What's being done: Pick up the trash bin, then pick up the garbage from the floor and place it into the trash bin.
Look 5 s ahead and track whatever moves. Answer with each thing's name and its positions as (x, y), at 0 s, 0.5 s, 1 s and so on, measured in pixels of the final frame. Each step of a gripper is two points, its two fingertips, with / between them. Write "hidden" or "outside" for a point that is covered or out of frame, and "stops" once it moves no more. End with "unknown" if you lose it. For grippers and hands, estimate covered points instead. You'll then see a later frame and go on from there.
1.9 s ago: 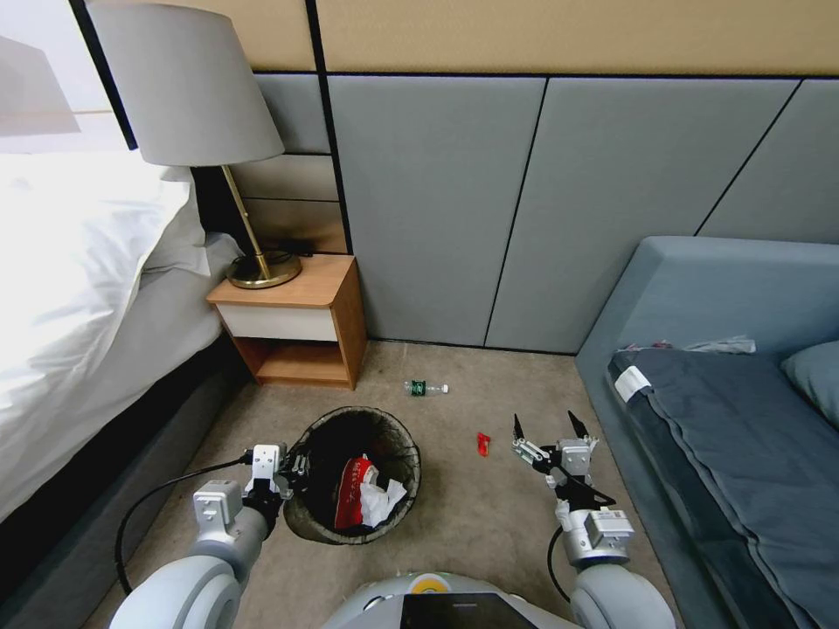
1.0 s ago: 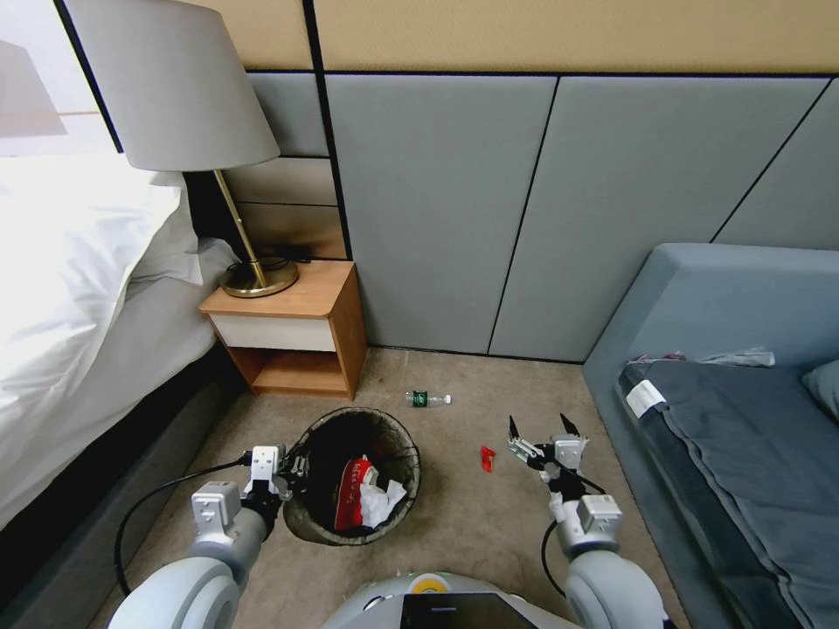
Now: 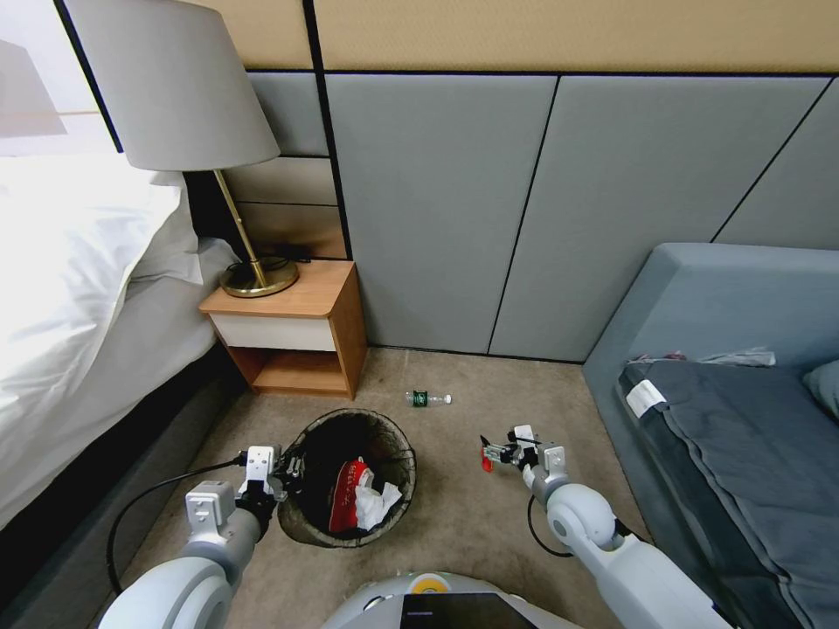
robot's right gripper: (515, 432)/(480, 438) (515, 447)/(483, 451) (511, 445)/(480, 447) (503, 452)/(473, 453) (504, 455)/(474, 455) (503, 458)/(473, 457) (502, 459)/(472, 459) (502, 460)/(472, 460) (500, 461)/(474, 460) (494, 460)/(483, 460) (488, 462)/(488, 462)

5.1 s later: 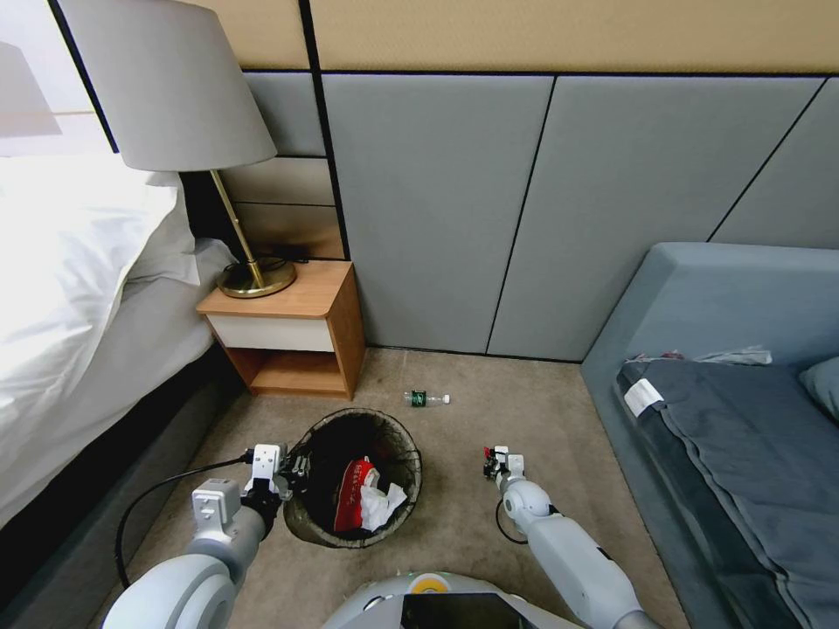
small red wrapper: (489, 457) (513, 411) (498, 367) (448, 368) (400, 403) (371, 434) (360, 455) (357, 477) (354, 487) (352, 489) (347, 490)
robot's right gripper: (487, 461)/(487, 461) (509, 414)/(509, 414) (491, 367)/(491, 368) (436, 373)/(435, 373) (390, 413)/(390, 413) (364, 449)/(364, 449) (355, 455)/(355, 455) (363, 438)/(348, 465) (374, 422)/(343, 475) (388, 394)/(352, 444) (454, 346)/(410, 368)

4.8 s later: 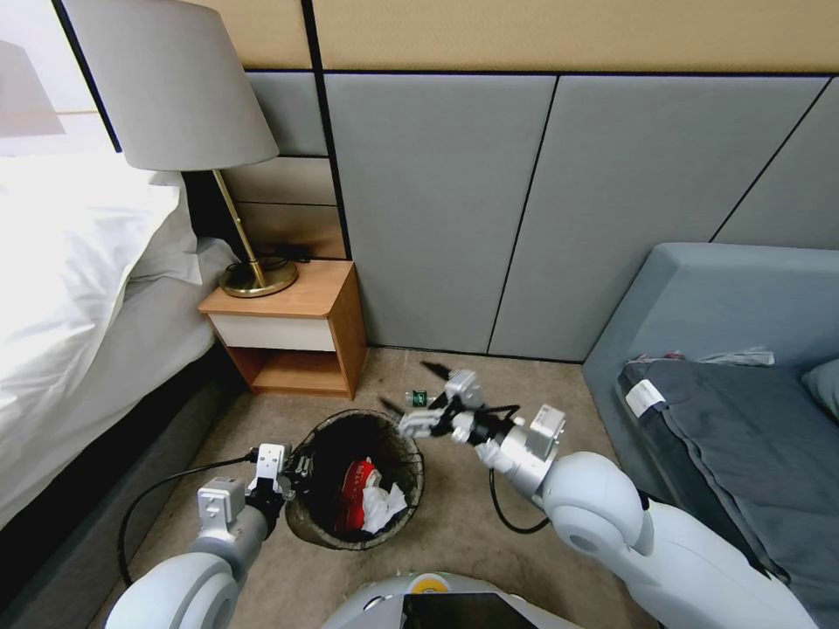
dark lined trash bin: (355, 480) (345, 480) (338, 481) (337, 478) (326, 476) (316, 476) stops
small red wrapper: (351, 490) (341, 490) (333, 490) (332, 487) (318, 486) (307, 485) stops
clear plastic bottle with green label: (427, 398) (427, 398) (427, 398) (427, 398) (427, 398) (427, 398) (427, 398) (427, 404) (428, 413) (429, 423) (429, 436)
robot's left gripper: (313, 445)/(316, 445) (305, 446)/(309, 446) (298, 447)/(301, 447) (296, 446)/(300, 446) (286, 442)/(289, 442) (274, 444)/(278, 444) stops
robot's right gripper: (426, 362)/(384, 395) (514, 336)/(468, 348) (568, 382)/(515, 388) (581, 405)/(525, 412) (579, 406)/(522, 411) (577, 407)/(520, 412) (579, 410)/(522, 414) stops

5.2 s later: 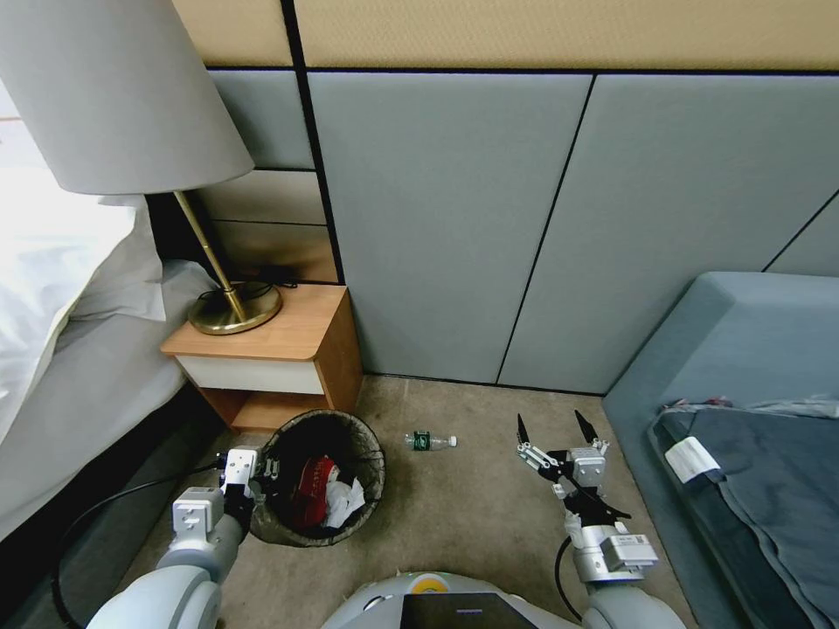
dark lined trash bin: (317, 478) (317, 478) (318, 484) (319, 490) (319, 495) stops
small red wrapper: (311, 486) (311, 486) (312, 493) (313, 500) (313, 507) (309, 511) stops
clear plastic bottle with green label: (430, 442) (430, 456) stops
robot's left gripper: (277, 445)/(280, 445) (277, 446)/(280, 446) (278, 453)/(281, 453) (281, 457)/(284, 457) (276, 466)/(280, 466) stops
robot's right gripper: (573, 414)/(517, 417) (571, 414)/(516, 418) (564, 406)/(512, 411) (544, 394)/(498, 404) (499, 387)/(464, 404) (473, 400)/(448, 423) (455, 411)/(438, 437) (439, 424)/(427, 453) (441, 440)/(433, 468) (431, 439)/(421, 466) (420, 446)/(411, 474)

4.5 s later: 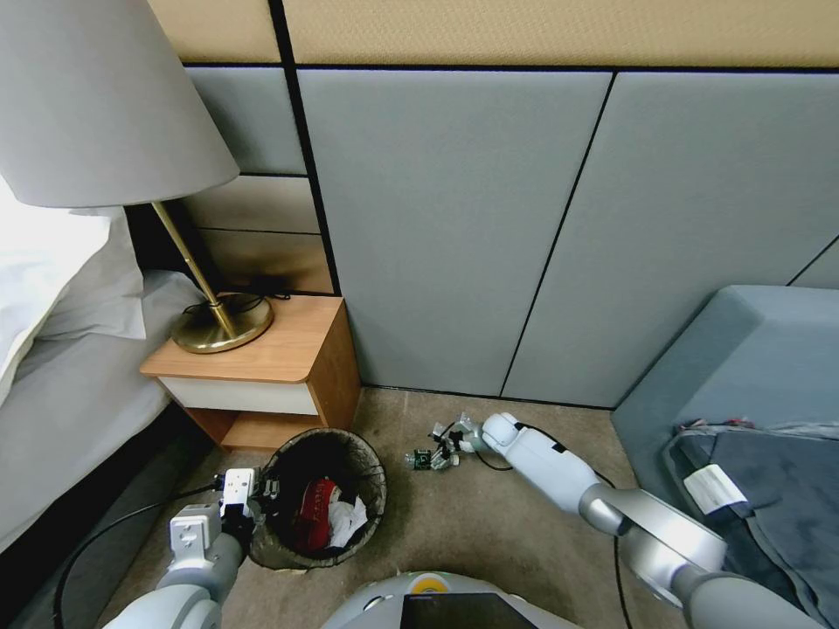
dark lined trash bin: (317, 498) (317, 498) (317, 499) (318, 499) (321, 496) (326, 491) (331, 488) stops
small red wrapper: (313, 515) (313, 515) (313, 516) (314, 516) (317, 511) (322, 505) (326, 501) (331, 497) (332, 499) stops
clear plastic bottle with green label: (431, 460) (431, 460) (431, 460) (432, 462) (439, 454) (458, 419) (450, 405) (442, 391) (410, 404) (354, 422) (320, 442)
robot's left gripper: (276, 468)/(280, 468) (277, 469)/(281, 469) (277, 468)/(280, 468) (277, 468)/(281, 467) (279, 465)/(283, 465) (284, 458)/(287, 458) (288, 450)/(291, 450) (295, 449)/(298, 450) (296, 454)/(299, 454) stops
robot's right gripper: (431, 439)/(421, 466) (420, 446)/(411, 474) (420, 449)/(411, 477) (417, 458)/(412, 473) (418, 453)/(416, 458) (459, 397)/(454, 401) (487, 354)/(479, 357) (441, 359)/(432, 365) (405, 386)/(398, 395) (337, 421)/(330, 434) (303, 440)/(295, 455)

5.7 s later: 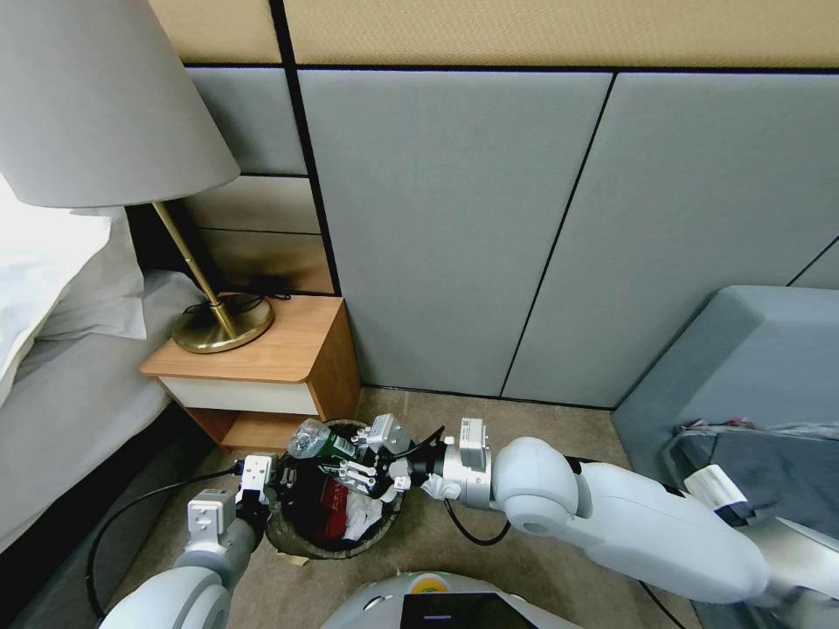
clear plastic bottle with green label: (330, 446) (341, 446) (359, 491) (365, 491) (367, 482) stops
robot's right gripper: (320, 447)/(313, 459) (335, 430)/(315, 462) (345, 419)/(312, 477) (358, 399)/(322, 454) (405, 365)/(361, 407) (495, 358)/(448, 380) (579, 388)/(524, 396) (626, 425)/(563, 429) (612, 427)/(552, 431) (606, 426)/(546, 430) (601, 432)/(543, 434)

